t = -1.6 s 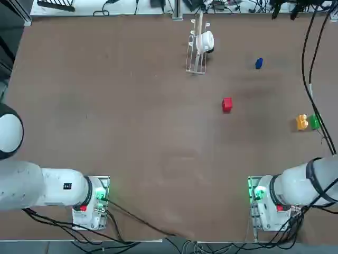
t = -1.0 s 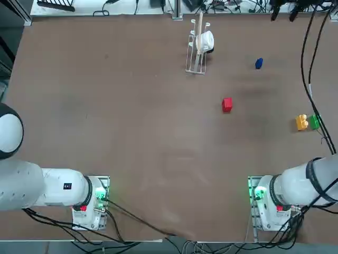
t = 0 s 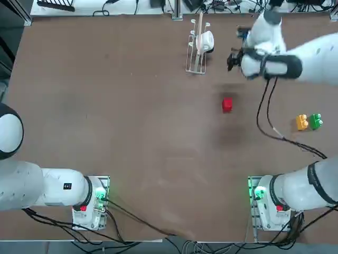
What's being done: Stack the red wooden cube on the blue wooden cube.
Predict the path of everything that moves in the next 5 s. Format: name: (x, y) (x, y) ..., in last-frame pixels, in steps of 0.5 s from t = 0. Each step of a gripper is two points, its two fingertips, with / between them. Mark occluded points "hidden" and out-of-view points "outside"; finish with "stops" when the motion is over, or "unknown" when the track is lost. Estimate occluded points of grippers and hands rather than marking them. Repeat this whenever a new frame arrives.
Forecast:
red wooden cube: (227, 105) (227, 105) (227, 105) (227, 105) (227, 105) (227, 105) (227, 105) (228, 93) (236, 66) (251, 49) (263, 43)
right gripper: (229, 71)/(243, 71) (225, 84)/(239, 84) (222, 95)/(236, 96) (220, 100)/(234, 100) (219, 103)/(233, 104) (220, 106)/(232, 106) (221, 107)/(232, 107) (222, 95)/(233, 95) (230, 68)/(242, 68) (245, 52)/(256, 50) (257, 46)/(268, 44)

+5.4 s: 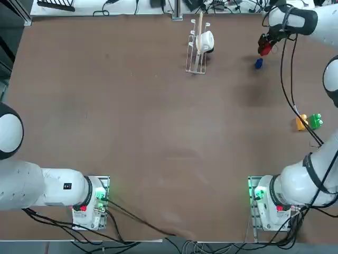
red wooden cube: (265, 49) (265, 53) (265, 55) stops
right gripper: (259, 52)/(270, 49) (259, 56)/(270, 52) (259, 58)/(270, 54) (258, 59)/(270, 55) (258, 59)/(269, 55) (258, 59)/(269, 55) (258, 59)/(269, 55) (257, 59)/(270, 56) (256, 57)/(270, 55) (259, 49)/(271, 47) (264, 39)/(277, 36)

